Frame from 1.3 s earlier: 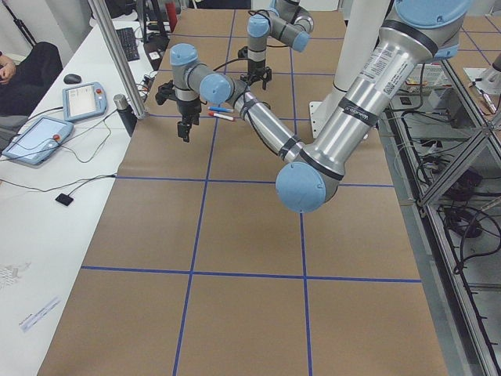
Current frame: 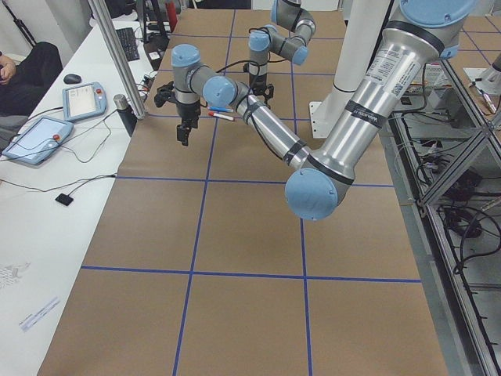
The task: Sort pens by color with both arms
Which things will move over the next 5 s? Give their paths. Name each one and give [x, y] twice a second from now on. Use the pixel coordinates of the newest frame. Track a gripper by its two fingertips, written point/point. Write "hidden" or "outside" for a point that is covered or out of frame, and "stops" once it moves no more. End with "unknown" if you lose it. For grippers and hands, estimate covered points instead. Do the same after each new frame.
robot's right gripper: [249, 109]/[265, 106] [253, 113]/[267, 111] [255, 113]/[267, 112] [260, 111]/[269, 110] [260, 110]/[269, 109] [258, 110]/[267, 109] [257, 110]/[266, 109] [255, 112]/[265, 112] [258, 113]/[264, 112] stops

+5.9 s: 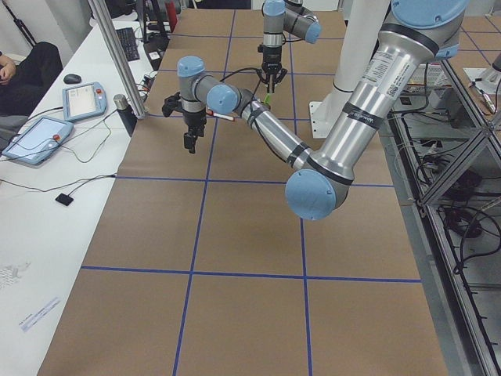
green highlighter pen: [265, 102] hidden hidden hidden hidden hidden hidden [212, 128] stops
robot's left gripper: [193, 153]/[201, 138] [199, 153]/[207, 138] [208, 157]/[215, 142] [215, 161]/[222, 145] [216, 163]/[223, 147] [216, 164]/[223, 147] [216, 163]/[223, 147] [217, 160]/[224, 143] [226, 137]/[230, 121] [243, 120]/[247, 106] [256, 106]/[257, 92]
robot's right gripper: [268, 93]/[272, 93] [258, 88]/[262, 88] [234, 90]/[236, 90] [217, 94]/[218, 92] [211, 105]/[212, 104] [217, 113]/[218, 111] [219, 114]/[220, 112] [215, 112]/[217, 104] [211, 97]/[212, 88] [209, 81]/[209, 73] [207, 72]/[207, 64]

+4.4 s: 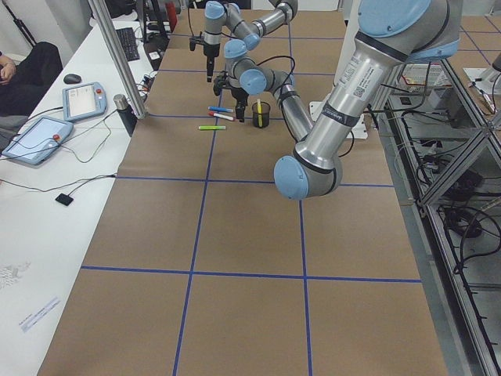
robot's left gripper: [241, 122]/[245, 107] [256, 107]/[257, 93] [253, 101]/[255, 88] [253, 101]/[255, 90] [251, 103]/[253, 94] [253, 104]/[255, 96] stops
robot's right gripper: [209, 82]/[210, 74] [207, 72]/[207, 64] stops

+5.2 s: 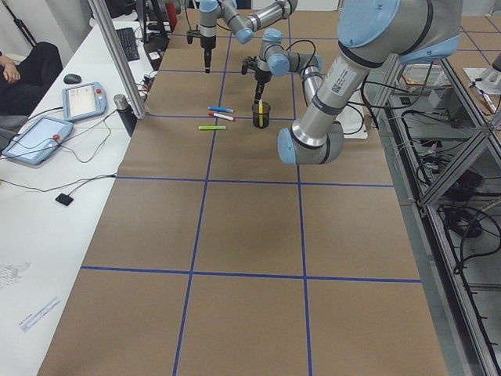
robot's left gripper: [256, 104]/[257, 99] [260, 105]/[261, 99] [261, 105]/[262, 100] [260, 106]/[262, 100] [259, 106]/[260, 100] [257, 106]/[258, 101] [254, 106]/[255, 101] [249, 106]/[251, 102] stops

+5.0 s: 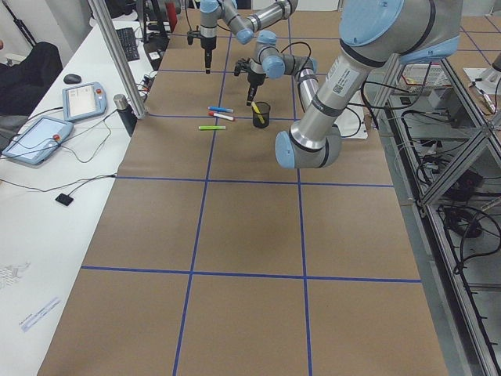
yellow highlighter pen: [258, 112] [253, 107] [239, 106] [224, 107] [208, 108] [206, 115] [205, 122] [208, 126] [213, 128] [218, 130] [219, 132]
robot's left gripper: [248, 106]/[249, 104] [244, 100]/[244, 98] [236, 91]/[236, 89] [220, 87]/[221, 84] [197, 102]/[197, 100] [190, 110]/[190, 108] [190, 121]/[191, 119] [198, 122]/[198, 120] [205, 125]/[205, 123] stops

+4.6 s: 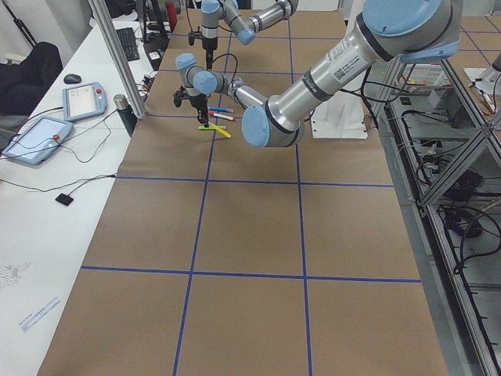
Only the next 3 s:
robot's left gripper: [208, 127]/[208, 125] [204, 125]/[205, 120] [186, 131]/[190, 116] [166, 157]/[176, 141] [159, 189]/[172, 170] [170, 224]/[185, 201] [178, 245]/[193, 219]
robot's right gripper: [209, 74]/[210, 66] [208, 73]/[209, 65] [205, 60]/[204, 52] [203, 44]/[202, 36] [210, 31]/[209, 24] [217, 16]/[217, 10] [221, 11]/[222, 6]

